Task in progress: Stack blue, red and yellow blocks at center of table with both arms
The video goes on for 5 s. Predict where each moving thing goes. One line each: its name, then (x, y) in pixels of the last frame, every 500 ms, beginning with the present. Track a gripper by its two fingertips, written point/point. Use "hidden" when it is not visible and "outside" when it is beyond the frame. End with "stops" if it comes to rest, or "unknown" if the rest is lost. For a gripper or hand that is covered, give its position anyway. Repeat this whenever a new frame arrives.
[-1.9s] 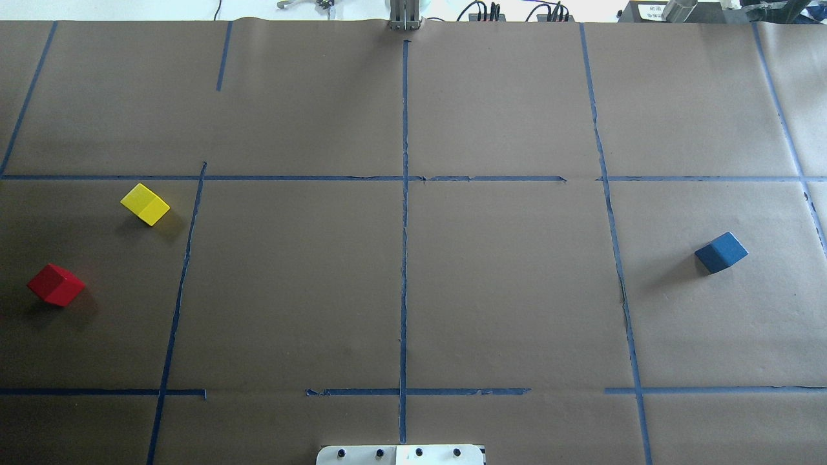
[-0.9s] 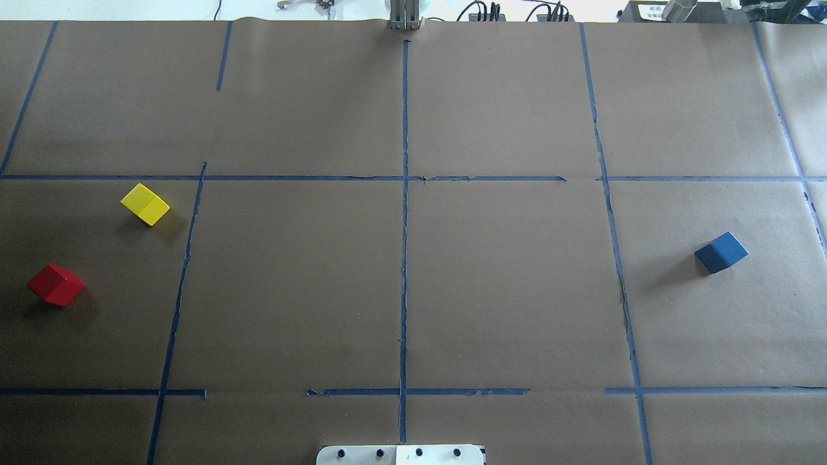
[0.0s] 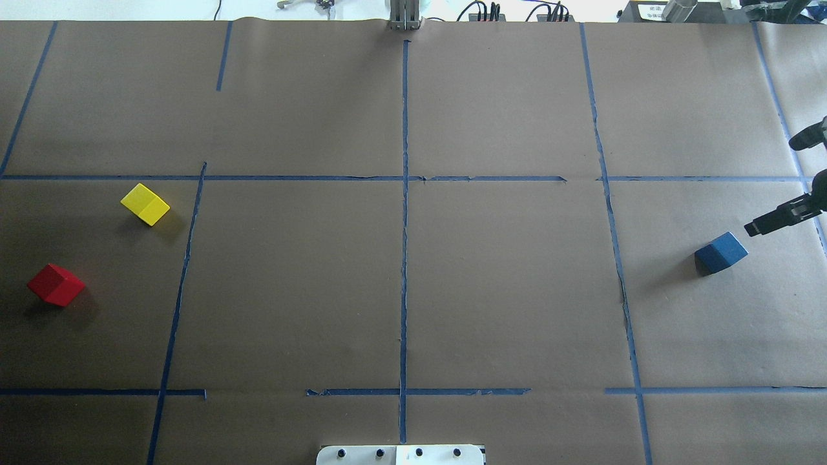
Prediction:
blue block: (721, 253) (721, 253) (721, 253) (720, 251) (674, 218) (543, 227) (449, 241) (422, 247) (405, 252) stops
robot's right gripper: (750, 230)/(789, 213) (721, 250)/(758, 228) (710, 261)/(745, 238) (709, 261)/(739, 242) (663, 229)/(686, 216) (526, 226)/(556, 224) (429, 241)/(458, 245) (400, 246)/(427, 250) (392, 250)/(420, 254) (391, 255)/(418, 257) (380, 251)/(426, 253)

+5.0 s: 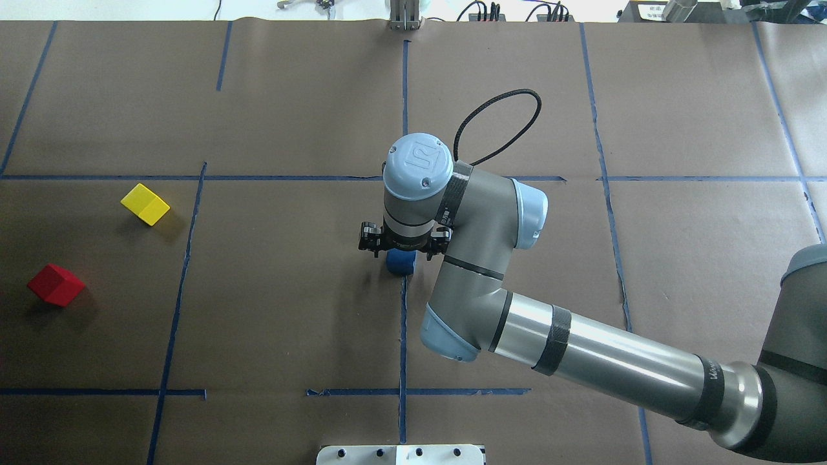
red block: (56, 285) (56, 285) (56, 285) (56, 285) (56, 285) (56, 285) (56, 285) (56, 285) (67, 277) (93, 260) (178, 250)
robot's left gripper: outside outside outside outside/(25, 271) (5, 265)/(43, 289) (17, 274)/(53, 298) (31, 277)/(65, 301) (42, 273)/(73, 295) (53, 276)/(74, 289) (79, 256)/(104, 265) (183, 226)/(215, 229)
robot's right gripper: (381, 252)/(426, 254) (394, 224)/(444, 228) (444, 205)/(496, 213) (459, 198)/(511, 207) (466, 199)/(518, 208) (470, 204)/(521, 212) (469, 209)/(520, 217) (467, 215)/(518, 222) (466, 216)/(518, 223) (483, 200)/(535, 208) (556, 189)/(608, 192)

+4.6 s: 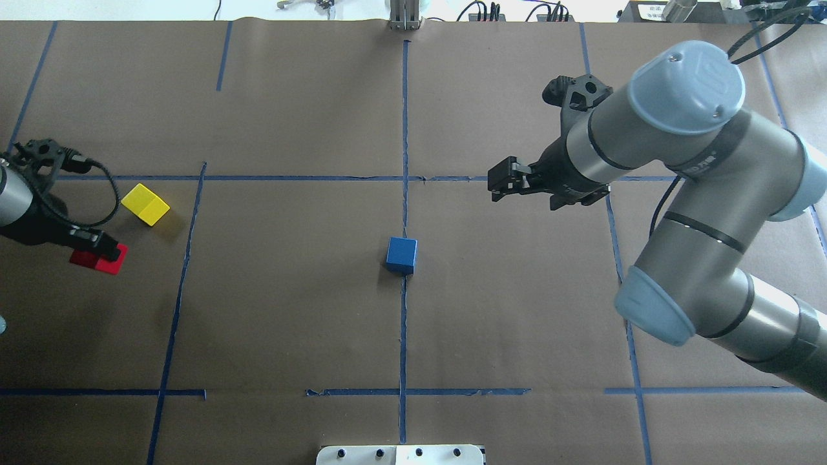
red block: (99, 256) (204, 248) (308, 241) (389, 237) (396, 242) (399, 248) stops
robot's left gripper: (93, 246)/(120, 254) (219, 231)/(252, 232) (341, 232)/(374, 234) (376, 234)/(407, 237) (384, 237)/(413, 241) (387, 245)/(417, 250) (389, 246)/(418, 250) (389, 245)/(418, 249) (390, 245)/(419, 250) (385, 241)/(425, 248) (364, 216)/(417, 224)
robot's right gripper: (498, 196)/(551, 204) (576, 187)/(628, 189) (633, 187)/(684, 186) (636, 189)/(688, 188) (634, 190)/(685, 188) stops

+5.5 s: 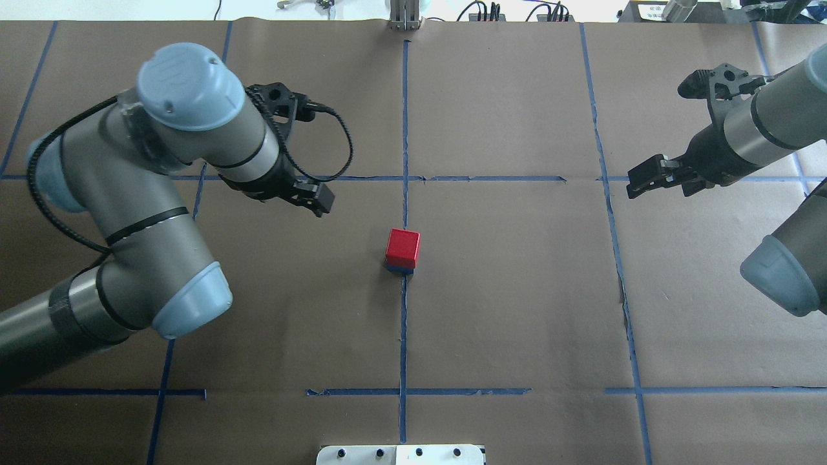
yellow block: (145, 204) (145, 204) (145, 204) (145, 204) (145, 204) (145, 204) (145, 204) (145, 204) (164, 200) (254, 175) (351, 181)
robot's left gripper: (274, 198)/(325, 211) (174, 180)/(219, 204) (132, 181)/(173, 207) (121, 186)/(161, 210) (118, 181)/(157, 204) (127, 182)/(163, 204) (131, 187)/(166, 209) (135, 193)/(164, 210) (154, 196)/(174, 207) (252, 172)/(278, 175) (343, 181)/(374, 181)
robot's right gripper: (630, 193)/(681, 191) (627, 197)/(678, 194) (622, 204)/(672, 201) (611, 210)/(661, 206) stops

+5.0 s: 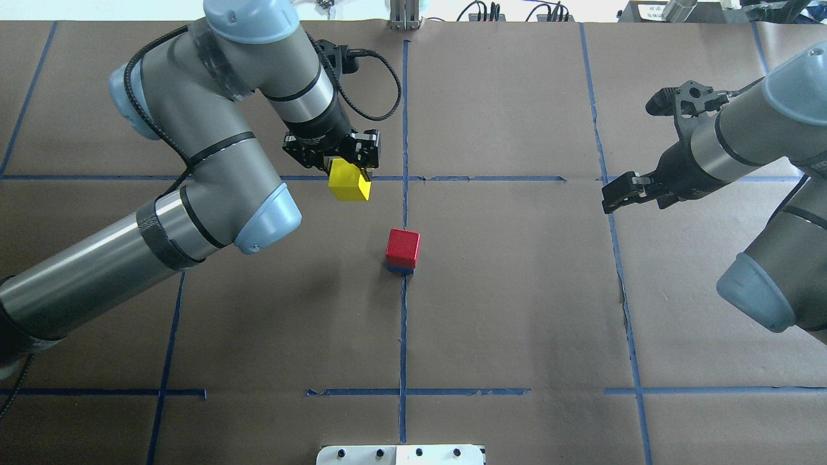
yellow block: (349, 180) (388, 208) (395, 222) (400, 233) (401, 239) stops
robot's left gripper: (340, 180)/(370, 180) (373, 204)/(404, 204) (382, 219)/(413, 218) (385, 227)/(417, 227) (387, 234)/(418, 234) (390, 235)/(422, 235) (392, 237)/(423, 238) (390, 235)/(422, 236) (389, 235)/(420, 236) (387, 233)/(421, 235) (376, 230)/(430, 232)

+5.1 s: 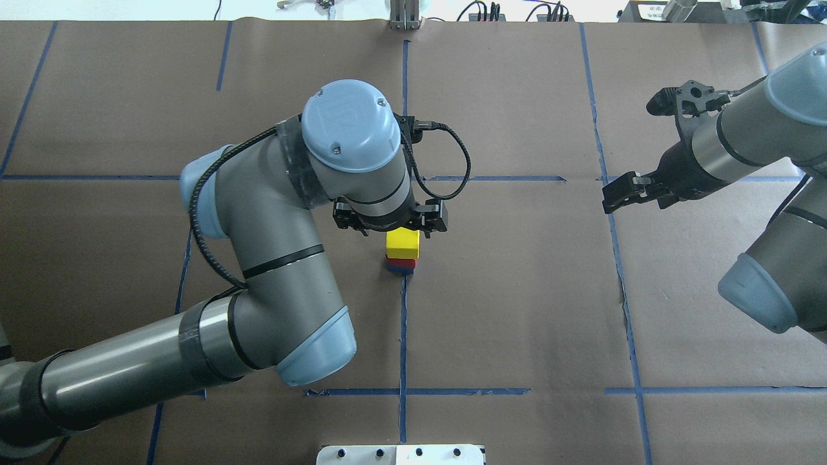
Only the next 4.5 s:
robot's left gripper: (369, 231)/(425, 233) (298, 212)/(357, 217) (161, 168)/(217, 179) outside/(44, 156) outside outside outside outside outside outside
robot's right gripper: (607, 207)/(657, 203) (635, 186)/(685, 180) (701, 150)/(750, 142) (774, 137)/(821, 127) outside outside outside outside outside outside

